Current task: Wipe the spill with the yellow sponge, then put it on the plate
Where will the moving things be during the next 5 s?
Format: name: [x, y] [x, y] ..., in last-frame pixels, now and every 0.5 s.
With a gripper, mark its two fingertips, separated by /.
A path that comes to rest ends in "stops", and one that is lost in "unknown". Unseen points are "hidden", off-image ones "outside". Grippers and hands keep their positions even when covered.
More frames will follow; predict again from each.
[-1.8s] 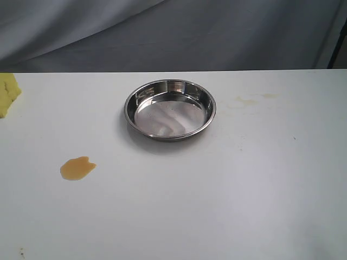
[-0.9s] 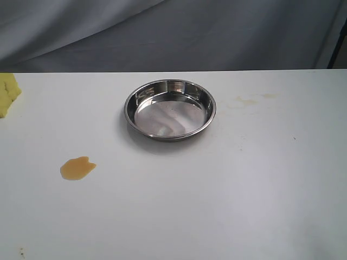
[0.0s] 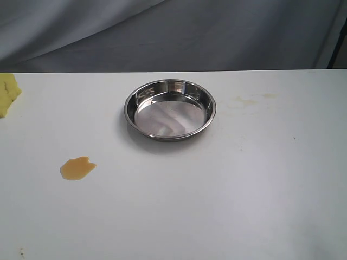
robot's left gripper: outside outside outside outside outside outside outside outside outside outside/[1, 88] outside/[7, 94]

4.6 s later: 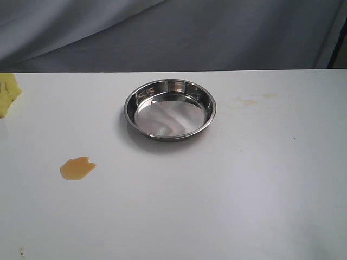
yellow sponge: [6, 94] [7, 93] [8, 88] [9, 77] [41, 101] [46, 139] [53, 144] [59, 147] [76, 152] [91, 156] [97, 158]
robot's left gripper: outside/[1, 88] outside/[8, 95] outside/[4, 93] outside/[1, 77] [37, 100]/[44, 103] [41, 138]/[48, 142] [56, 150]/[61, 154] [64, 155]/[69, 158] [85, 161]/[90, 164] [88, 162]/[92, 165] [81, 147]/[86, 150]

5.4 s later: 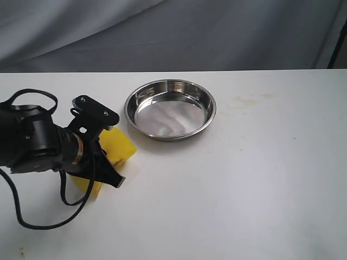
yellow sponge: [102, 160] [106, 166] [89, 160] [69, 153] [56, 154] [27, 152] [23, 149] [47, 156] [78, 161] [111, 165] [118, 161]
robot's left gripper: [99, 161]/[104, 165] [102, 174]/[106, 177] [83, 163]/[87, 166] [64, 162]/[69, 164] [54, 162]/[59, 164] [20, 145]/[26, 147] [8, 156]/[14, 158] [48, 166]/[53, 167] [97, 170]/[101, 172] [117, 177]/[121, 180] [114, 154]/[119, 156]

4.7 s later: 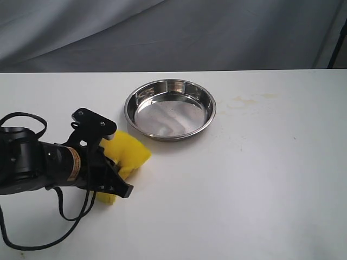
yellow sponge: [119, 165] [117, 158] [98, 168] [56, 158] [31, 134] [17, 130] [19, 145] [40, 154] [71, 156] [102, 158] [59, 154]
robot's left gripper: [115, 170]/[119, 173] [112, 165]/[117, 167] [90, 172]/[95, 173] [43, 164]/[48, 164] [18, 155]/[23, 154] [8, 121]/[13, 121] [11, 157]/[17, 156] [29, 152]/[34, 152] [88, 158]/[92, 159] [106, 159]/[111, 160] [49, 157]/[54, 157]

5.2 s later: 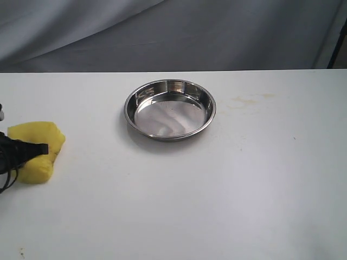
yellow sponge: [35, 152] [33, 139] [55, 131] [76, 124] [98, 116] [83, 151] [71, 131] [86, 63] [154, 66] [160, 84] [166, 101]
robot's left gripper: [26, 157]/[31, 156] [29, 141]/[33, 140] [45, 150]/[49, 149] [79, 151]/[81, 149] [92, 125]/[94, 123] [77, 159]/[80, 157] [57, 143]/[61, 141] [92, 73]/[93, 70] [151, 75]/[155, 75] [161, 101]/[164, 102] [150, 100]/[176, 103]

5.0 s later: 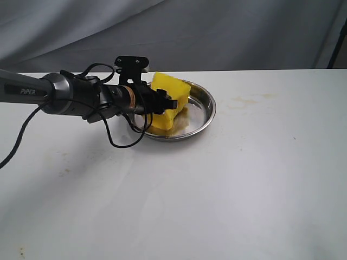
robot's left gripper: [152, 100]/[174, 103] [138, 76]/[174, 83] [56, 34]/[109, 54] outside outside outside outside outside outside outside outside

